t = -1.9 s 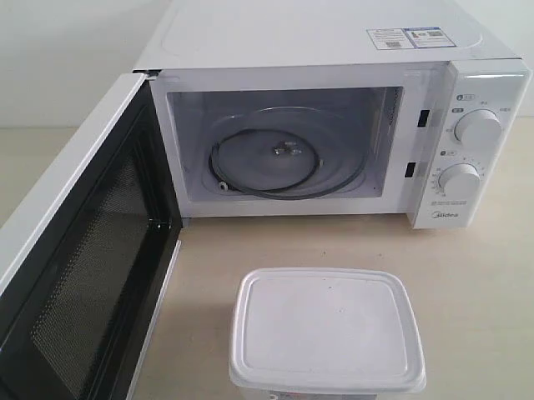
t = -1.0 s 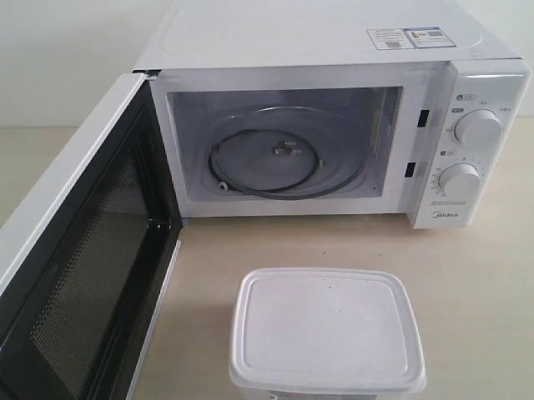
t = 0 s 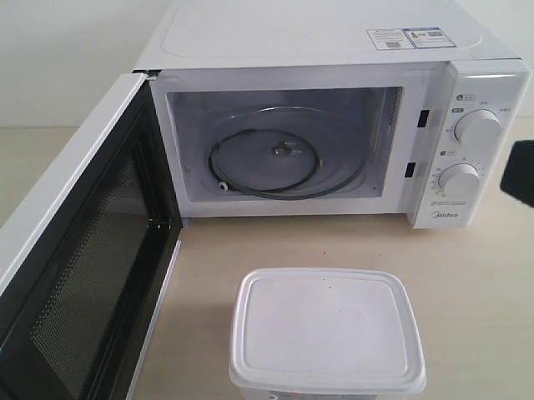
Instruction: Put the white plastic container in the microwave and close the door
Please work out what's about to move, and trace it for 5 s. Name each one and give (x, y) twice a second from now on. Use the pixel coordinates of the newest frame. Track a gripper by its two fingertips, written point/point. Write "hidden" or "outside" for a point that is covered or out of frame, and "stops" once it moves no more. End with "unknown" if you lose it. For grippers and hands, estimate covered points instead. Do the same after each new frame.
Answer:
white plastic container: (326, 338) (326, 338) (326, 338) (326, 338) (326, 338) (326, 338) (326, 334) (325, 328) (325, 328) (324, 323) (324, 322)
robot's right gripper: (503, 161)/(503, 161) (448, 190)/(448, 191) (467, 125)/(467, 125) (397, 189)/(398, 190) (301, 349)/(301, 349) outside (382, 395)/(383, 395) (347, 377)/(347, 377) outside (395, 333)/(395, 333) (379, 347)/(379, 347)

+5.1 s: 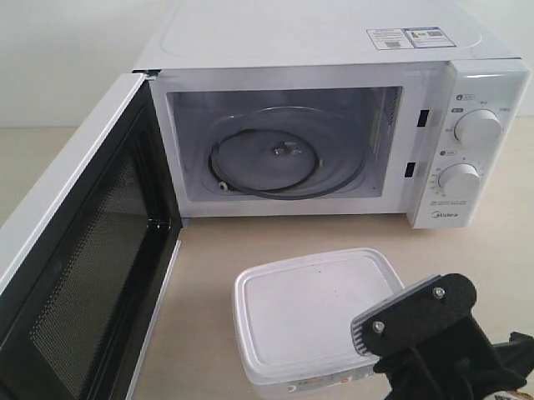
white plastic container: (324, 322) (324, 322) (319, 313) (293, 292) stops
robot's right gripper: (391, 360)/(391, 359) (424, 368)/(425, 368) (412, 335)/(413, 334) (373, 272)/(373, 272) (362, 270)/(362, 270) (359, 330)/(360, 330) (350, 329)/(350, 329) (342, 360)/(342, 360) (349, 330)/(370, 340) (347, 297)/(385, 326) (334, 295)/(367, 324)

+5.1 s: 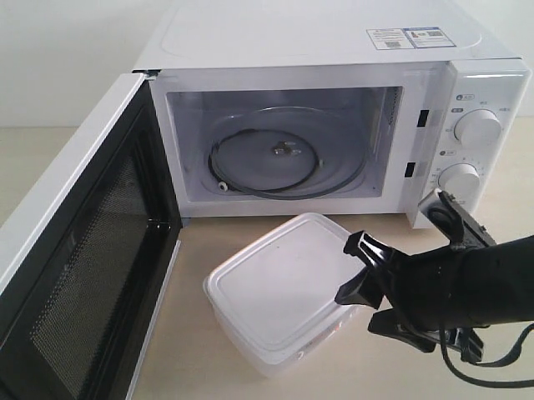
white plastic container: (293, 292) (293, 292) (288, 292) (285, 293) (294, 297) (312, 297) (326, 285) (315, 282) (288, 261) (297, 244) (278, 189)
robot's right gripper: (338, 294)/(371, 323) (324, 289)/(358, 318) (337, 299)/(347, 309) (340, 300)/(349, 309) (349, 290)/(359, 298) (372, 276)/(380, 282) (402, 259)/(409, 266) (394, 266)/(401, 273) (354, 257)/(360, 264) (352, 248)/(357, 255) (315, 195)/(319, 202)

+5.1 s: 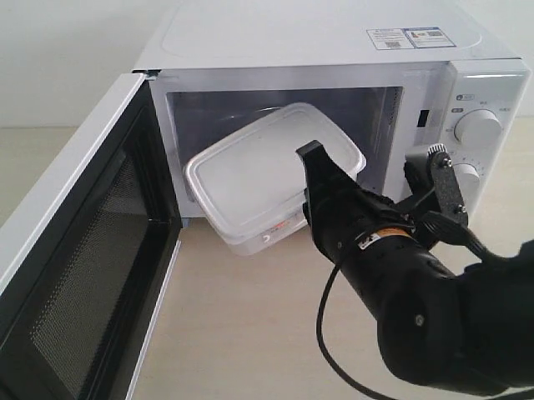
white plastic container: (274, 177) (274, 161) (276, 146) (280, 143) (285, 145) stops
robot's right gripper: (313, 188)/(316, 195) (301, 172)/(303, 179) (304, 158)/(307, 164) (301, 141)/(303, 148) (308, 147)/(311, 158) (292, 130)/(303, 160) (277, 145)/(295, 173) (269, 185)/(300, 200) (271, 231)/(308, 222) (291, 237)/(292, 237) (285, 191)/(285, 191)

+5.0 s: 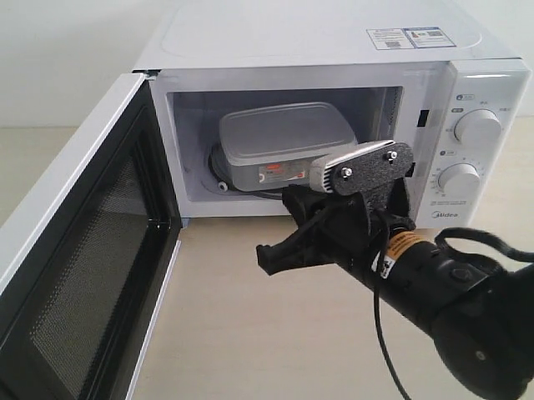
robot's right gripper: (285, 191)/(285, 191) (273, 172)/(274, 172) (276, 169)/(276, 169) (257, 162)/(257, 162) (252, 157)/(252, 157) (293, 211)/(293, 211) (316, 258)/(316, 258) (315, 256)/(316, 256) (463, 227)/(464, 227) outside outside

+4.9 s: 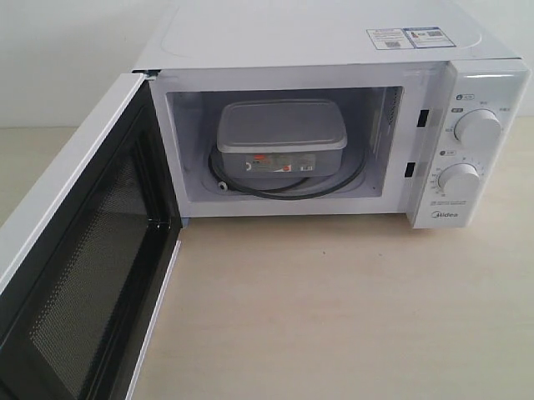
robot's left gripper: outside outside outside outside outside outside outside outside outside outside (45, 249)/(47, 251)

